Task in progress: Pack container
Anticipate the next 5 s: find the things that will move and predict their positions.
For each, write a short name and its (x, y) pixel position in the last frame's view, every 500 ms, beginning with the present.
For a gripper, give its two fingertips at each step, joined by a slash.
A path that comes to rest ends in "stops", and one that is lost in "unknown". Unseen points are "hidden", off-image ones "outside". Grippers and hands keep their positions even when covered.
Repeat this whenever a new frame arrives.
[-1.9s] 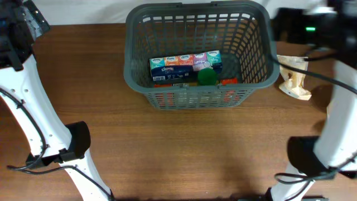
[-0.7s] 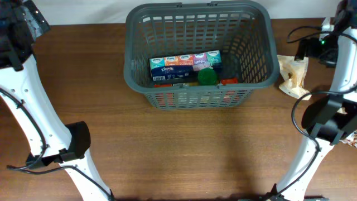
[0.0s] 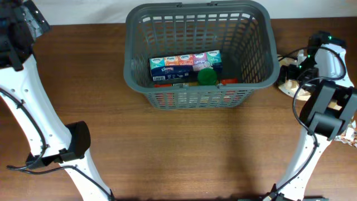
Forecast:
pale beige food pouch: (293, 78) (311, 51) (314, 25) (261, 17) (222, 49) (216, 61) (218, 68) stops
robot's right gripper: (278, 85)/(301, 91) (289, 87)/(289, 87) (336, 26)/(337, 26) (247, 33)/(247, 32) (224, 58)/(225, 58) (215, 62)/(242, 50) (341, 38)/outside (356, 90)/outside (333, 106)/outside (321, 109)/(346, 124) (320, 111)/(344, 126)

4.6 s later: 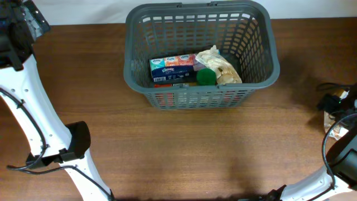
cream pouch with brown label: (340, 117) (340, 113) (325, 106) (322, 104) (317, 99) (312, 47) (264, 35) (188, 50) (177, 60) (169, 63) (167, 53)
robot's right gripper: (320, 111)/(344, 126) (325, 114)/(340, 123) (317, 112)/(336, 124) (316, 116)/(322, 121) (316, 112)/(317, 113) (340, 53)/(342, 54) (237, 40)/(239, 40) (210, 61)/(211, 61) (195, 72)/(209, 64) (188, 74)/(213, 60) (188, 52)/(215, 41)

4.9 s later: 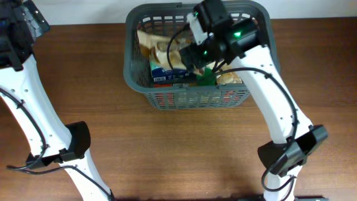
cream pouch with brown label: (167, 52) (170, 57) (173, 62) (176, 66) stops
robot's right gripper: (186, 59)/(212, 46) (202, 45)/(231, 39) (203, 47)/(231, 41) (237, 31)/(269, 30) (302, 29)/(340, 38) (303, 30)/(340, 38) (303, 30)/(340, 38) (303, 30)/(341, 38) (337, 44)/outside (317, 95)/outside (285, 113)/(325, 114)

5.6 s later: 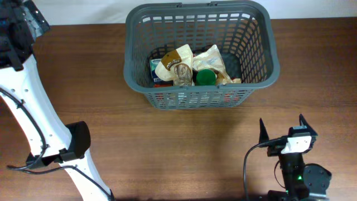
robot's left gripper: outside/(30, 19) outside/(30, 19) outside/(30, 19) outside/(30, 19) outside/(30, 19) outside/(30, 19) outside/(14, 18) outside/(6, 64) (24, 125)/(61, 104) (58, 136)/(89, 121) (76, 142)/(105, 131)

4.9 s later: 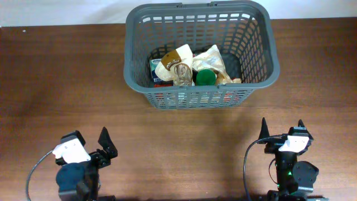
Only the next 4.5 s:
robot's left gripper: (75, 141)/(104, 129) (76, 136)/(107, 128) (80, 135)/(111, 130) (82, 134)/(113, 129) stops

